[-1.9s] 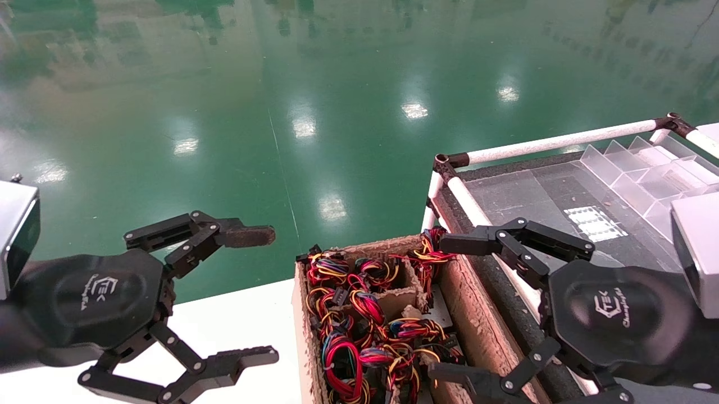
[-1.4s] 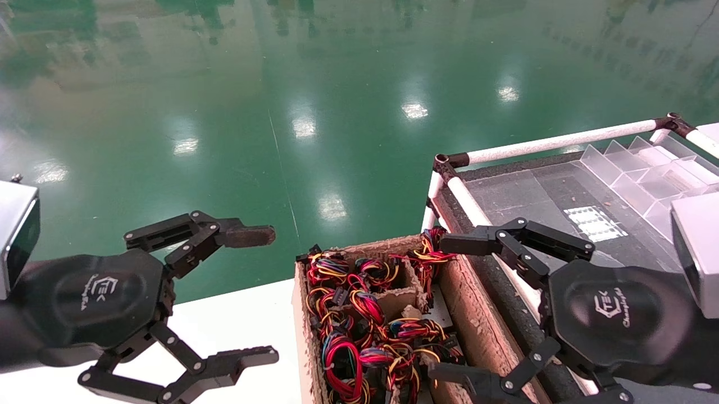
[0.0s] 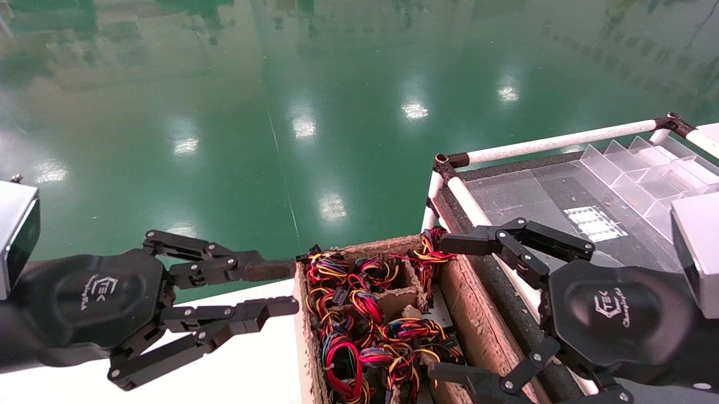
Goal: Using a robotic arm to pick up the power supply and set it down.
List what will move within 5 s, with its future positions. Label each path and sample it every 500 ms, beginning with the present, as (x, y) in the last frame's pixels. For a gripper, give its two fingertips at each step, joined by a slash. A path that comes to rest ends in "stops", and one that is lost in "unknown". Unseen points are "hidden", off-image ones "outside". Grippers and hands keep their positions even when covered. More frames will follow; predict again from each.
grey power supply with cable bundle: (436, 357) (436, 357) (436, 357) (436, 357) (436, 357) (436, 357) (436, 357) (436, 356) (437, 356) (442, 343) (458, 291)
robot's left gripper: (281, 272)/(280, 225) (284, 254)/(284, 241) (284, 254)/(284, 241) (281, 272)/(280, 225) (268, 299)/(269, 206) (260, 310)/(263, 199) stops
robot's right gripper: (437, 373)/(440, 274) (437, 373)/(440, 274) (438, 369)/(442, 272) (442, 348)/(451, 272) (423, 332)/(433, 274) (412, 346)/(417, 290) (415, 353)/(418, 302) (409, 347)/(411, 314) (412, 339)/(413, 327) (421, 311)/(422, 305) (443, 220)/(445, 214)

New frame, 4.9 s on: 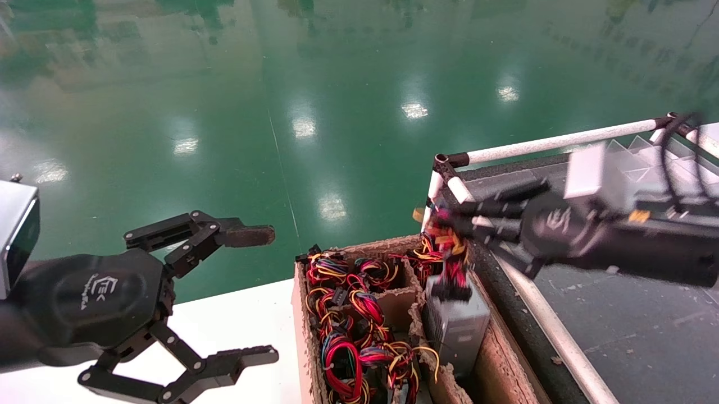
grey power supply with cable bundle: (454, 306) (476, 231) (502, 174) (540, 191) (510, 181) (499, 175) (493, 170) (487, 165) (486, 157) (486, 151) (491, 153)
robot's right gripper: (437, 241)/(439, 235) (473, 130)/(475, 124) (531, 63)/(534, 57) (550, 98)/(553, 93) (510, 112)/(513, 108) (478, 96)/(481, 92) (465, 83)/(468, 79) (474, 88)/(477, 84) (488, 80)/(491, 76) (471, 67)/(474, 63) (476, 75)/(479, 71)

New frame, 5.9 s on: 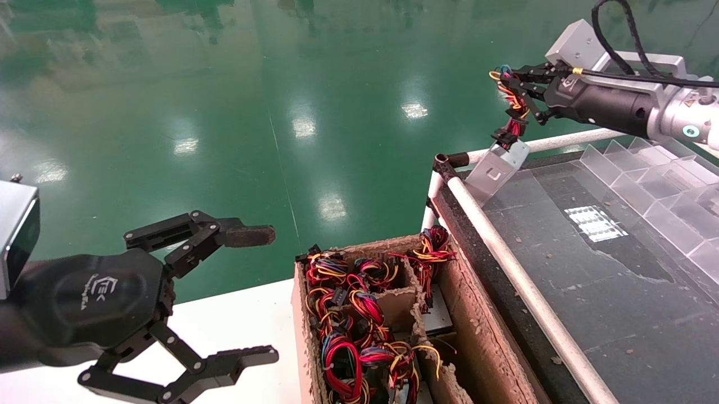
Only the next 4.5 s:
grey power supply with cable bundle: (499, 156) (500, 158) (507, 161) (514, 164) (504, 163) (489, 160) (483, 159) (484, 160) stops
robot's right gripper: (500, 93)/(503, 89) (500, 93)/(503, 88) (507, 93)/(510, 89) (528, 94)/(531, 90) (498, 99)/(500, 94) (468, 98)/(471, 93) (460, 94)/(462, 90) (461, 97)/(464, 92) (465, 82)/(474, 69) (468, 70)/(492, 44)

